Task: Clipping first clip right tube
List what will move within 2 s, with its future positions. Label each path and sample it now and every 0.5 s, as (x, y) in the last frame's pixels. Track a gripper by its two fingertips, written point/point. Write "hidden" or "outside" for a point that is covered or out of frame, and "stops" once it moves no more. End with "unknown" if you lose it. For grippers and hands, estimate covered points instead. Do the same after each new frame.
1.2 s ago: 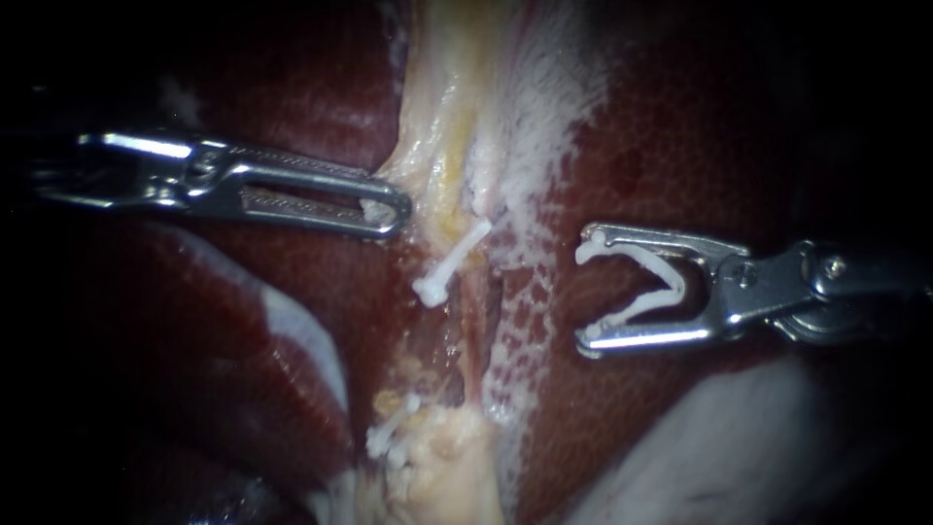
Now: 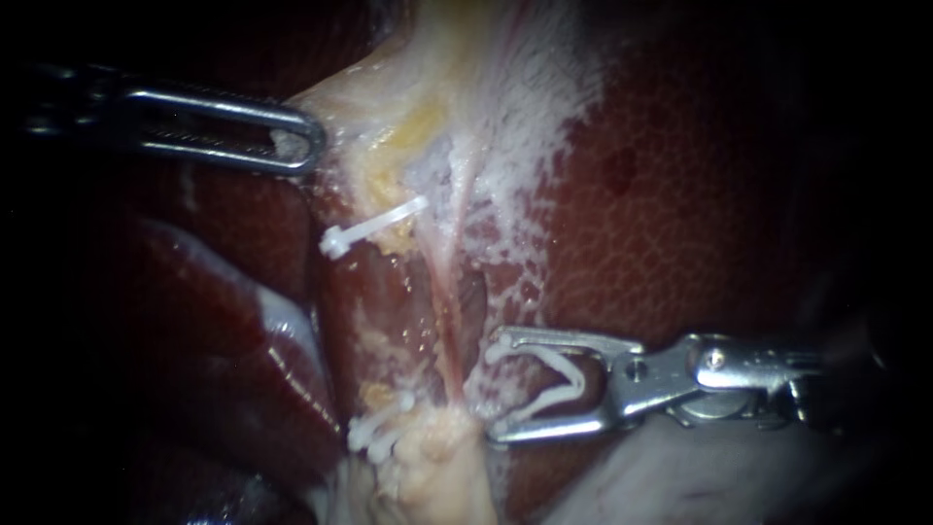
white surgical clip: (539, 384) (496, 401) (452, 419) stops
right gripper: (494, 335)/(488, 433) (450, 354)/(442, 453) (407, 373)/(397, 472) (410, 369)/(398, 465) (407, 382)/(397, 446)

